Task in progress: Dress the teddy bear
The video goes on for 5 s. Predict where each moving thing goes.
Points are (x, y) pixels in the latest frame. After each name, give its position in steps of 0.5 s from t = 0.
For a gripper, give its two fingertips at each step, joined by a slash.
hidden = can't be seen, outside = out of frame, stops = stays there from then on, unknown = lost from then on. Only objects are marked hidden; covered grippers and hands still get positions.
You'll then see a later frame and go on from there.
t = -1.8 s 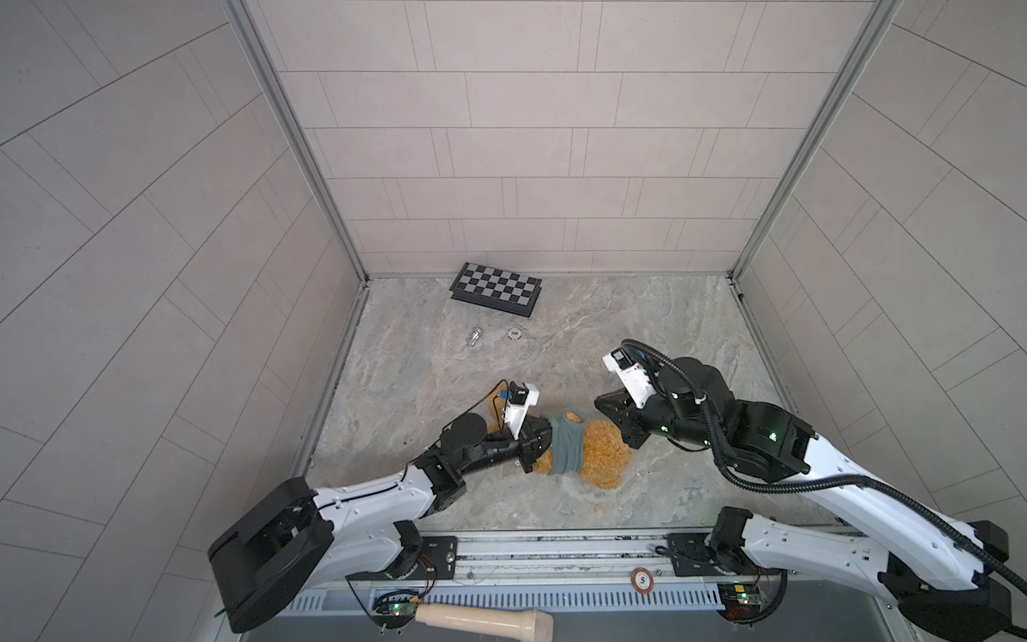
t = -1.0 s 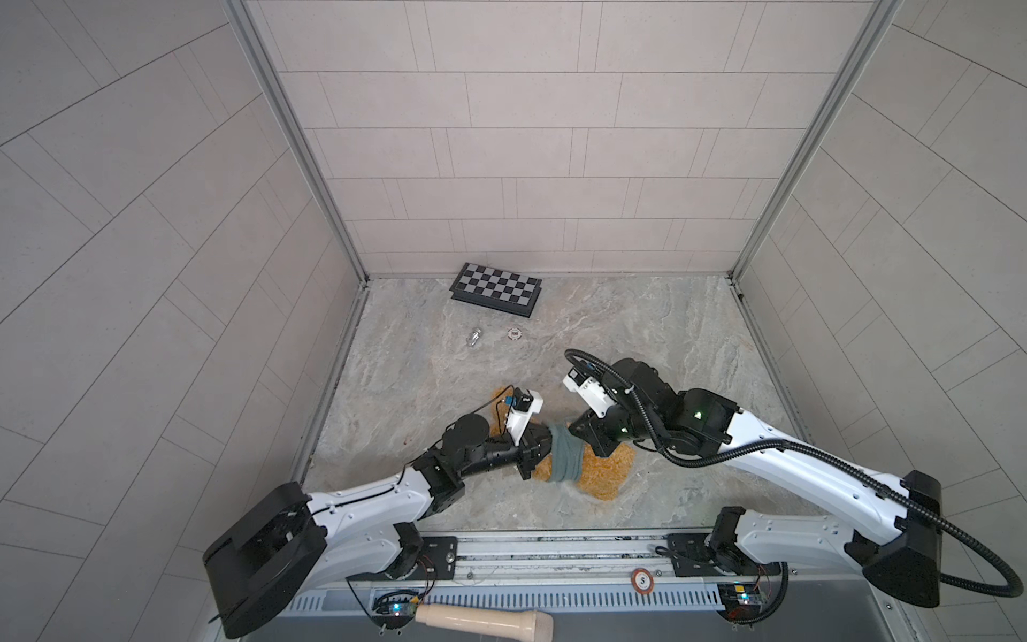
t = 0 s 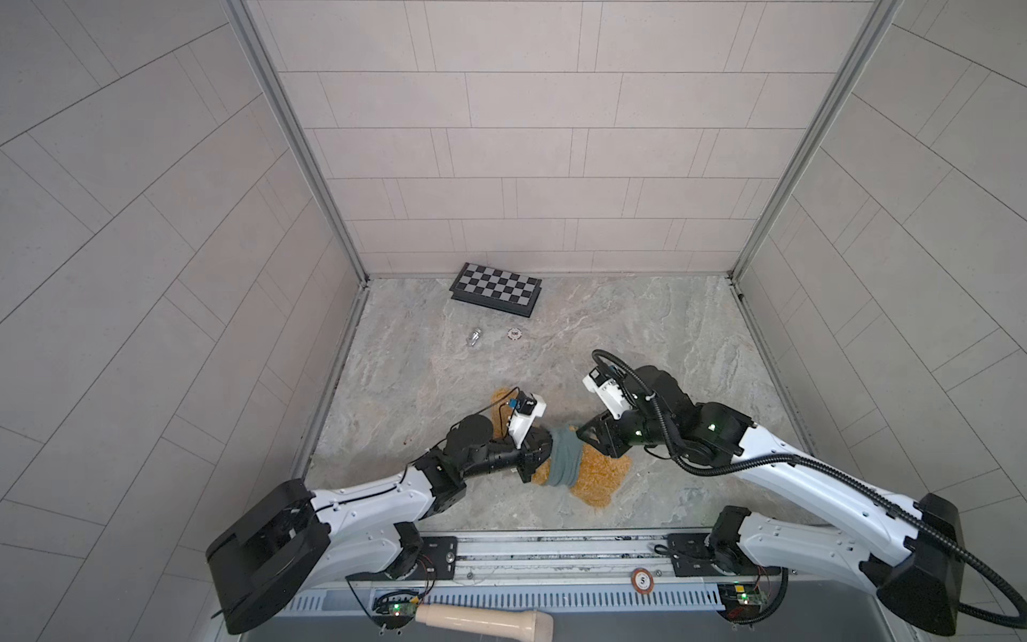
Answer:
brown teddy bear: (560, 453) (560, 453) (560, 453) (560, 454) (561, 436) (558, 424) (561, 423) (564, 422) (563, 415) (567, 404) (566, 395)
grey-green teddy sweater: (563, 456) (563, 457) (563, 458) (563, 459) (567, 439) (564, 427) (565, 427) (566, 427) (564, 420) (571, 408) (564, 396)
left gripper: (554, 443)/(550, 453) (554, 444)/(550, 454) (554, 445)/(550, 455) (554, 446)/(550, 456) (550, 417)/(544, 431) (550, 412)/(546, 421) (550, 413)/(546, 423) (549, 415)/(546, 425) (547, 413)/(542, 423) (546, 425)/(535, 443) (548, 419)/(538, 438)
right gripper: (576, 432)/(581, 438) (571, 431)/(577, 437) (568, 431)/(575, 437) (570, 433)/(576, 440) (571, 415)/(577, 424) (567, 406)/(574, 414) (570, 405)/(576, 412) (572, 405)/(579, 411) (576, 400)/(582, 406) (580, 385)/(585, 394) (575, 373)/(581, 384)

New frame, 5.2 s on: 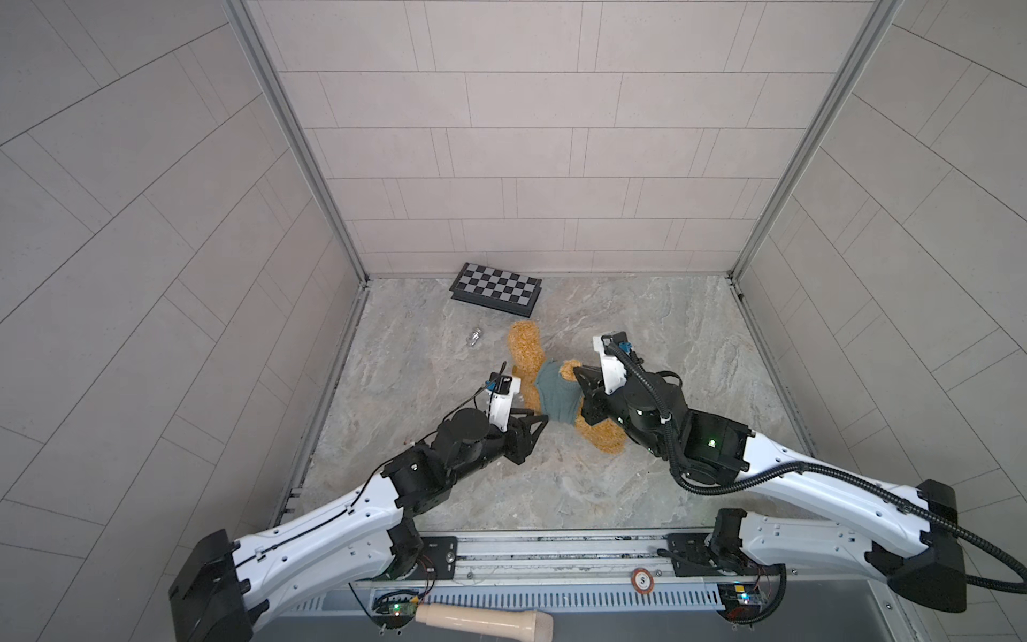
brown teddy bear: (565, 392) (573, 388) (573, 388) (574, 387) (578, 383) (577, 390) (566, 398) (530, 411) (535, 467) (555, 468) (575, 473)
grey-green teddy sweater: (560, 392) (567, 388) (568, 389) (570, 389) (572, 383) (567, 389) (556, 397) (534, 413) (541, 464) (564, 462) (582, 462)
left gripper: (549, 416)/(539, 433) (557, 411)/(550, 422) (561, 409)/(556, 417) (564, 406)/(557, 415) (558, 395)/(552, 405) (548, 396)/(542, 405) (533, 398)/(528, 410) (508, 390)/(502, 414) (513, 392)/(507, 414) (530, 446)/(523, 464) (552, 440)/(546, 459)
right gripper: (573, 369)/(579, 380) (577, 369)/(583, 380) (581, 368)/(586, 379) (582, 369)/(587, 380) (588, 369)/(593, 380) (583, 374)/(588, 384) (570, 379)/(575, 386) (548, 387)/(551, 397) (591, 424)/(580, 445) (611, 428)/(608, 443) (616, 405)/(625, 426)

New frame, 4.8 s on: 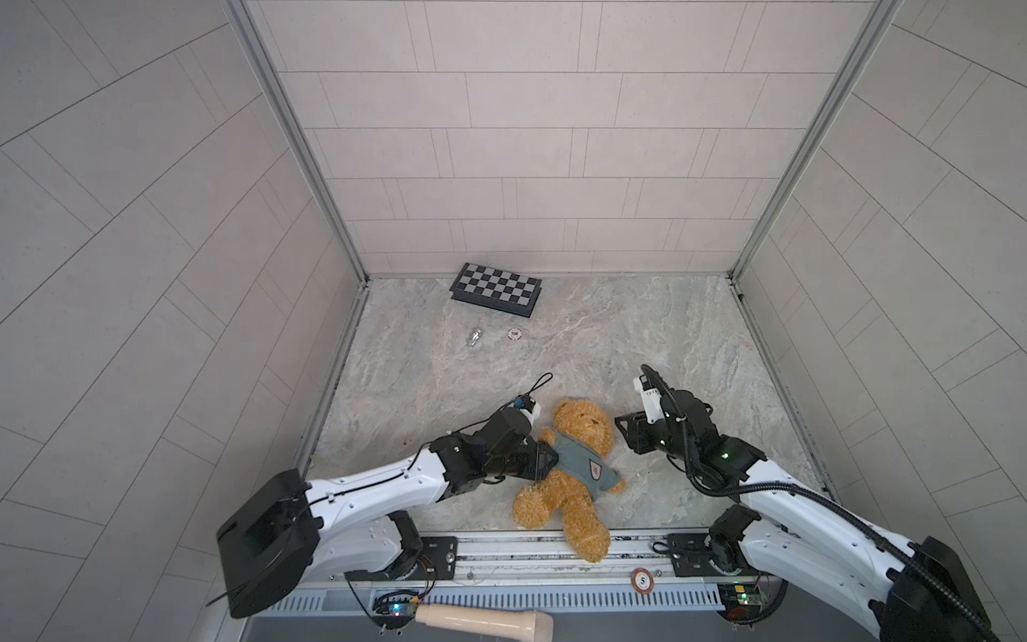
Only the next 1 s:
left gripper: (558, 454)/(550, 470) (543, 418)/(538, 442) (437, 382)/(435, 408)
right gripper: (615, 419)/(624, 437) (619, 384)/(626, 410) (662, 364)/(661, 389)

